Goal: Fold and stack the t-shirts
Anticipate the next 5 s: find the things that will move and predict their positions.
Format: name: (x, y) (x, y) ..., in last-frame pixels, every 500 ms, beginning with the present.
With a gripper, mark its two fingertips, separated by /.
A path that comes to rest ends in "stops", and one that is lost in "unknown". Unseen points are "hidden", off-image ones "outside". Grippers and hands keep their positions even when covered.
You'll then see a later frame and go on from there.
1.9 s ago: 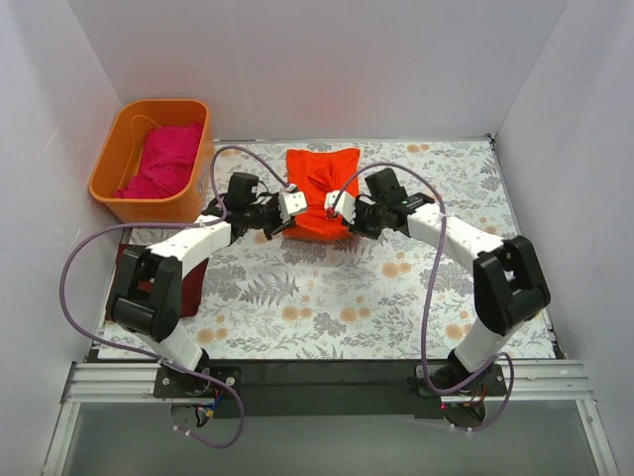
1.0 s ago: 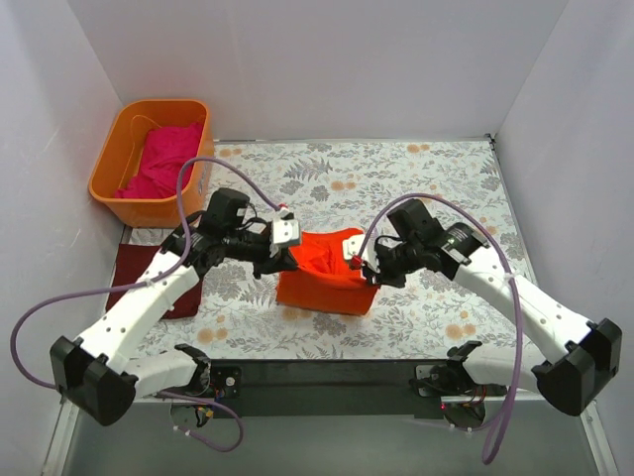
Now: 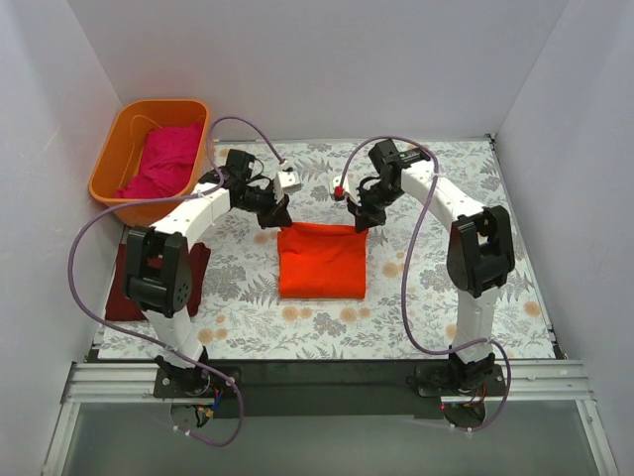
orange t-shirt: (323, 261) (320, 258) (317, 251) (314, 247) (314, 247) (315, 246) (317, 240) (320, 239) (323, 239) stops
robot's left gripper: (292, 223)/(292, 225) (287, 224)/(288, 225) (283, 222)/(284, 223) (279, 218)/(280, 220) (271, 203)/(280, 209) (307, 259)/(315, 258) (297, 264)/(304, 259) (296, 217)/(302, 217) (302, 208)/(308, 205) (290, 203)/(299, 199) (254, 226)/(266, 217)
robot's right gripper: (357, 230)/(357, 230) (352, 227)/(352, 227) (344, 219)/(344, 219) (341, 214)/(342, 210) (349, 202)/(360, 186) (330, 244)/(337, 238) (337, 259)/(344, 260) (335, 212)/(340, 209) (346, 216)/(349, 215) (346, 214)/(353, 207) (294, 269)/(296, 254)

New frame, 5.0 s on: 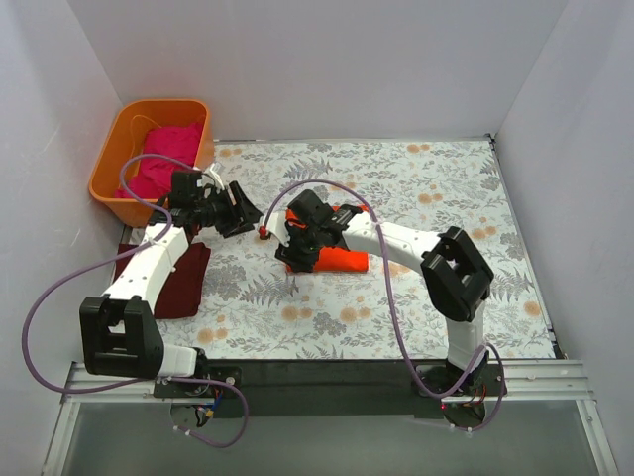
orange t-shirt: (327, 239) (328, 238) (328, 237) (326, 239) (322, 247) (323, 253) (325, 258) (319, 272) (284, 271) (239, 268) (195, 265)
robot's left gripper: (254, 226)/(266, 218) (238, 245)/(253, 236) (235, 248)/(249, 238) (237, 253)/(250, 241) (260, 271)/(274, 250) (286, 268)/(296, 252) (298, 272)/(306, 260) (300, 277)/(302, 275) (266, 272)/(269, 271) (223, 258)/(226, 259) (185, 256)/(188, 257)
robot's right gripper: (294, 270)/(296, 255) (291, 273)/(294, 260) (287, 270)/(290, 257) (289, 265)/(289, 265) (287, 271)/(287, 271) (292, 283)/(292, 283) (294, 289)/(294, 289) (288, 288)/(288, 288) (299, 307)/(300, 274) (321, 308)/(322, 276) (322, 306)/(323, 273)

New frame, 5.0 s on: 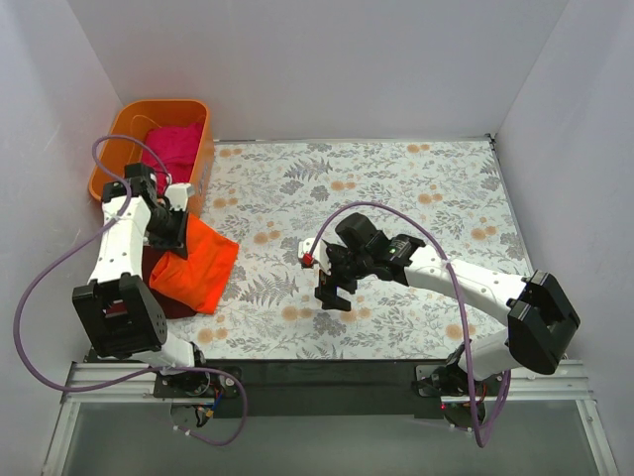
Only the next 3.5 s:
orange t-shirt: (194, 265) (177, 256) (170, 260) (166, 264) (161, 268) (158, 269) stops
robot's left gripper: (185, 256)/(188, 257) (164, 247)/(167, 248) (156, 257)/(160, 257) (145, 262)/(148, 263) (139, 265)/(142, 265) (131, 264)/(139, 266) (101, 251)/(121, 257) (155, 189)/(177, 199)
robot's right gripper: (322, 306)/(323, 273) (327, 311)/(329, 278) (328, 311)/(329, 278) (328, 310)/(329, 277) (328, 310)/(330, 277) (329, 310)/(330, 277) (330, 310)/(330, 277) (332, 271)/(341, 240)

